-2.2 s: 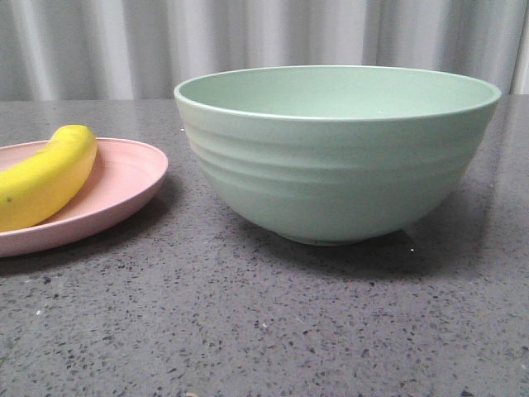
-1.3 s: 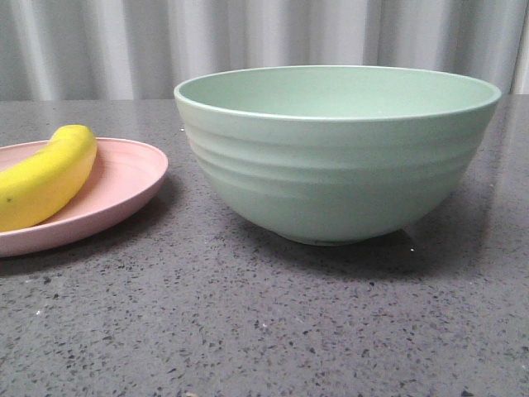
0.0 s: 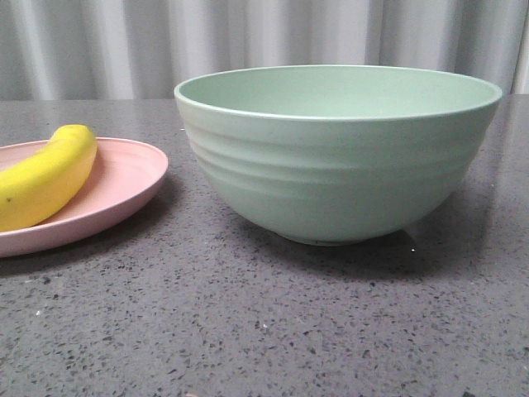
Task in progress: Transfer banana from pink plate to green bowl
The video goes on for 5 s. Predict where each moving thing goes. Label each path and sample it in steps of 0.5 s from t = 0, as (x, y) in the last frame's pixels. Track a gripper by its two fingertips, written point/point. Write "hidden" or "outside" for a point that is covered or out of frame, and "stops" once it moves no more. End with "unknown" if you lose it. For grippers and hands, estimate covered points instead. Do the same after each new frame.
yellow banana: (20, 189) (20, 189) (20, 189) (20, 189) (20, 189) (20, 189) (20, 189) (20, 189) (20, 189) (20, 188) (27, 152)
left black gripper: outside outside outside outside outside outside outside (30, 147)/(0, 141) (54, 191)/(14, 173) (59, 208)/(19, 186) (70, 170)/(30, 149)

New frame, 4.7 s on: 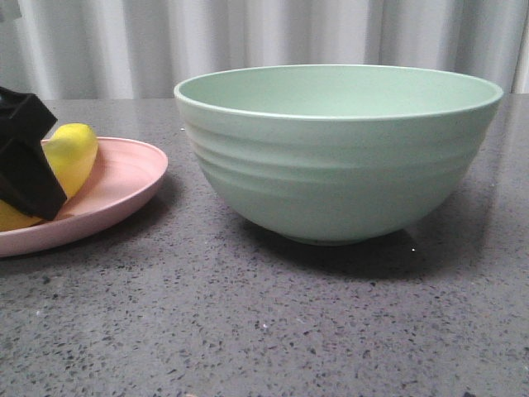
yellow banana: (21, 188) (31, 127) (112, 50) (139, 51) (150, 51) (150, 51) (152, 52) (157, 60) (228, 32) (282, 48) (325, 93)
left black gripper: (58, 212)/(20, 189) (79, 142)/(37, 122) (190, 62)/(136, 50) (224, 62)/(166, 50) (237, 62)/(178, 50) (238, 62)/(178, 49) (238, 61)/(178, 48) (241, 60)/(182, 45) outside outside outside
right black gripper: outside outside outside (362, 20)/(376, 0) (329, 22)/(345, 0) (298, 27)/(314, 0) (282, 32)/(300, 0) (269, 33)/(289, 2) outside outside (319, 31)/(379, 38)

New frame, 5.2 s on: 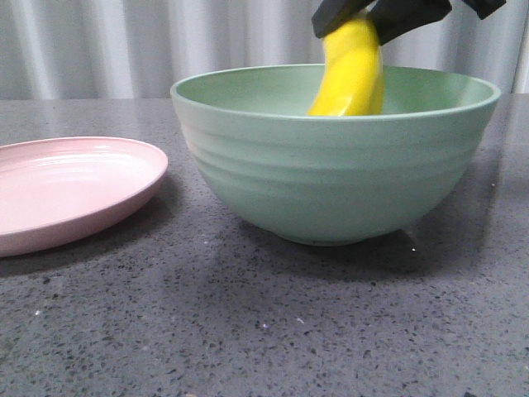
yellow banana: (343, 112) (356, 105) (346, 108) (344, 117) stops
right black gripper: (319, 31)/(379, 38) (320, 19)/(390, 26) (326, 2)/(388, 13) outside outside outside outside outside outside outside outside

